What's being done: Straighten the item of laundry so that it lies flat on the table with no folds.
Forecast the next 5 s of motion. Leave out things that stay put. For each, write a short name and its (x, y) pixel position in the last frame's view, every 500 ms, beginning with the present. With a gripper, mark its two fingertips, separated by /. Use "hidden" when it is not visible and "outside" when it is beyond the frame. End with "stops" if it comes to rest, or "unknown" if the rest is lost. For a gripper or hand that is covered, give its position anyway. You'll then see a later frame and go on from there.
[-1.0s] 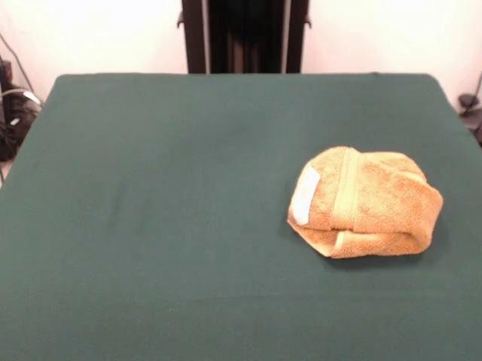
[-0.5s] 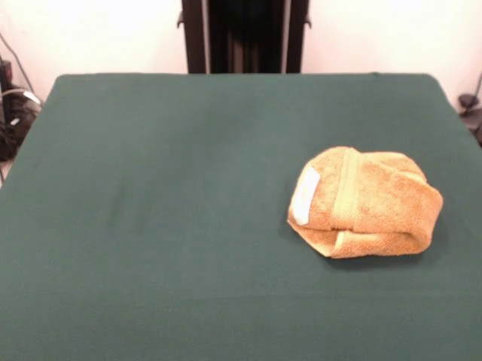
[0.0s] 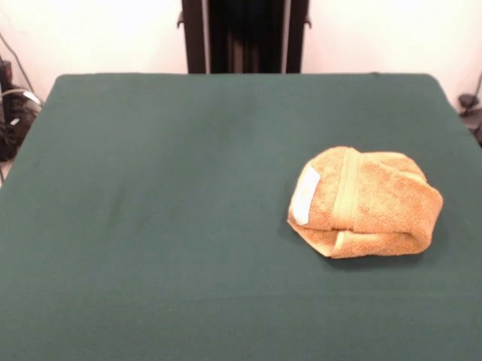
gripper: outside outside outside outside outside outside (405, 42)/(384, 34) (415, 74)/(395, 66) (417, 85)/(396, 77) (396, 93)/(373, 85) (403, 109)/(378, 102)

